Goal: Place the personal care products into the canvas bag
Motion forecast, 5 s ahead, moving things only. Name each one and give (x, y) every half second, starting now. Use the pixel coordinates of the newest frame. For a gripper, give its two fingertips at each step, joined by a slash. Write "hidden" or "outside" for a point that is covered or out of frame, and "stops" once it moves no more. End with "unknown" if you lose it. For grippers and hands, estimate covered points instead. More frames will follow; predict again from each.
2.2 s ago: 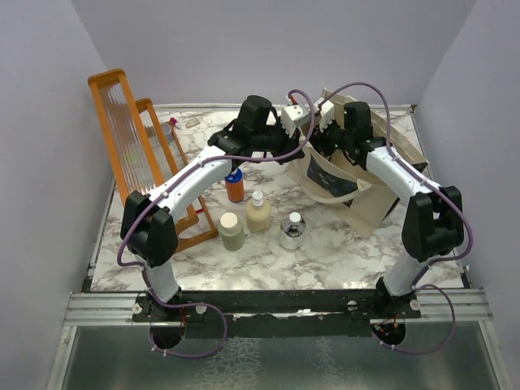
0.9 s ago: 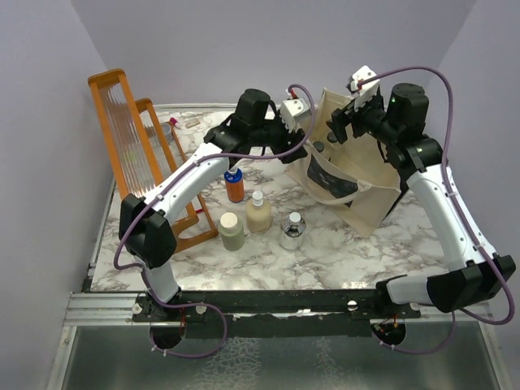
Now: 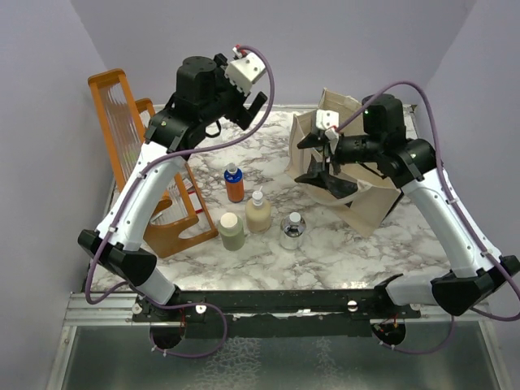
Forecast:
orange bottle with blue top: (235, 184) (235, 184) (235, 184) (235, 184) (235, 184) (235, 184) (234, 184) (234, 184) (237, 181) (245, 174) (256, 159)
robot's left gripper: (233, 82)/(258, 106) (218, 78)/(245, 101) (219, 78)/(247, 103) (215, 77)/(244, 102) (174, 66)/(210, 80) (170, 63)/(208, 77) (179, 68)/(214, 85) (180, 69)/(215, 86) (182, 69)/(216, 87) (183, 70)/(217, 87) (185, 72)/(218, 88)
robot's right gripper: (295, 178)/(297, 146) (288, 228)/(283, 200) (291, 230)/(288, 204) (269, 209)/(269, 183) (237, 179)/(240, 156) (227, 176)/(229, 162) (226, 170)/(227, 163) (224, 169)/(225, 163) (226, 167)/(227, 161) (238, 157)/(239, 151) (250, 149)/(251, 143)

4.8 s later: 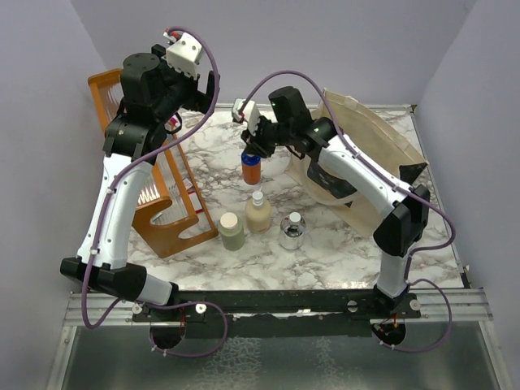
orange bottle with blue top: (251, 166) (268, 145) (300, 136) (334, 132) (362, 133) (356, 147) (350, 157) (339, 163) (335, 165) (332, 167) (334, 171)
robot's left gripper: (184, 71)/(218, 88) (193, 84)/(223, 100) (205, 92)/(232, 108) (245, 109)/(264, 127) (287, 141)/(301, 159) (306, 154)/(311, 160) (308, 159)/(309, 160) (308, 162)/(309, 163) stops
robot's right gripper: (244, 150)/(246, 145) (261, 126)/(263, 120) (293, 91)/(298, 83) (356, 76)/(363, 70) (365, 99)/(371, 95) (360, 117)/(366, 113) (352, 129)/(357, 125) (339, 138)/(343, 134) (332, 136)/(336, 132) (330, 143)/(334, 139) (334, 152)/(337, 148)

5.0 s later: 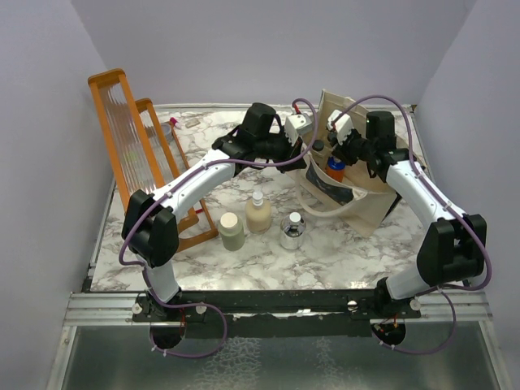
robot's left gripper: (306, 164)/(306, 165) (306, 165)/(307, 166) (307, 166)/(307, 167) (307, 165)/(307, 166) (306, 154)/(312, 163) (272, 117)/(286, 138) (209, 77)/(236, 94) (200, 77)/(228, 92) (206, 79)/(233, 95) (208, 80)/(235, 95) (211, 82)/(238, 99)
robot's right gripper: (334, 152)/(337, 148) (334, 155)/(340, 146) (329, 161)/(345, 141) (329, 148)/(348, 126) (330, 133)/(352, 109) (317, 149)/(328, 119) (269, 214)/(262, 184) (284, 230)/(278, 202) (292, 231)/(289, 215) stops

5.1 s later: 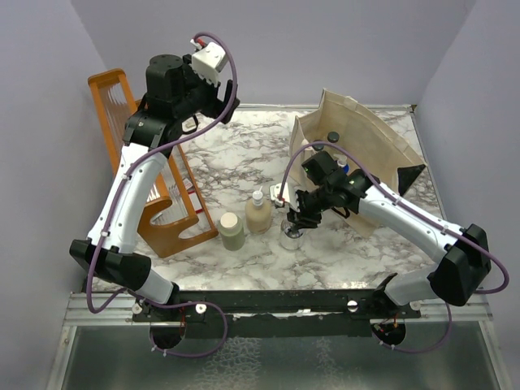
silver bottle with white cap: (292, 232) (298, 219) (308, 179) (334, 148) (362, 147) (369, 161) (365, 167) (360, 171) (355, 175) (352, 178) (350, 180)
robot's left gripper: (213, 84)/(239, 101) (217, 92)/(241, 109) (221, 95)/(244, 113) (229, 108)/(250, 125) (258, 127)/(273, 146) (285, 147)/(298, 165) (301, 161)/(311, 173) (307, 165)/(308, 166) (306, 169)/(306, 170) stops
robot's right gripper: (293, 227)/(291, 218) (299, 209)/(299, 199) (308, 169)/(308, 156) (338, 130)/(344, 119) (364, 124)/(373, 116) (368, 141)/(377, 135) (366, 152)/(374, 146) (361, 162)/(368, 156) (354, 164)/(361, 159) (348, 165)/(354, 159) (344, 168)/(350, 162)

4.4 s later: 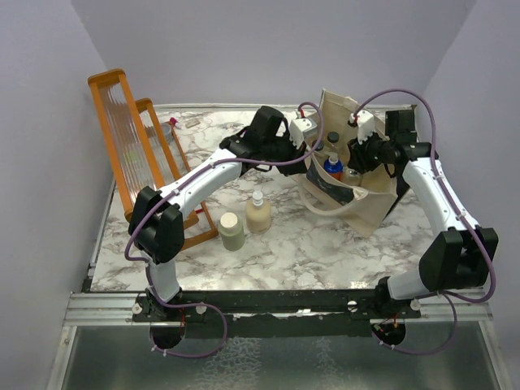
robot's left gripper: (306, 169)/(307, 171) (306, 169)/(306, 171) (306, 171)/(306, 172) (305, 171)/(306, 172) (305, 171)/(306, 172) (304, 171)/(305, 172) (297, 156)/(305, 172) (227, 80)/(250, 96) (185, 65)/(218, 80) (181, 68)/(215, 82) (186, 69)/(218, 84)
robot's right gripper: (349, 164)/(355, 158) (344, 168)/(350, 162) (346, 173)/(351, 166) (347, 173)/(354, 161) (346, 173)/(357, 155) (345, 155)/(357, 136) (337, 139)/(351, 117) (287, 178)/(285, 148) (241, 226)/(231, 198) (231, 238)/(222, 215) (229, 234)/(223, 219)

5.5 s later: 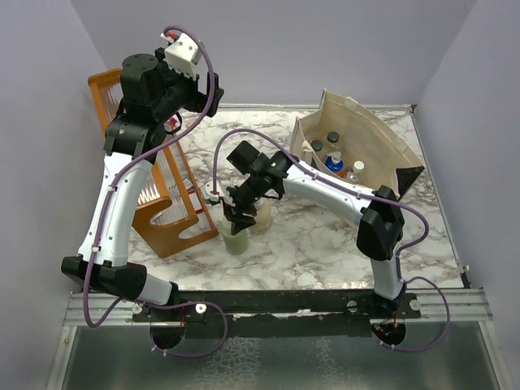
green bottle with cream cap: (235, 235) (239, 228) (254, 200) (312, 154) (373, 147) (373, 160) (378, 170) (374, 176) (369, 179) (367, 182) (364, 188)
robot's left gripper: (191, 75)/(222, 90) (193, 76)/(223, 91) (195, 78)/(225, 94) (209, 90)/(234, 104) (234, 105)/(255, 121) (252, 117)/(271, 135) (254, 118)/(272, 136) stops
robot's right gripper: (231, 233)/(224, 220) (237, 227)/(229, 212) (253, 206)/(245, 187) (323, 144)/(326, 124) (373, 142)/(386, 125) (370, 148)/(381, 135) (375, 158)/(387, 146) (371, 168)/(382, 157) (365, 169)/(375, 159) (362, 176)/(371, 165) (357, 185)/(364, 174)

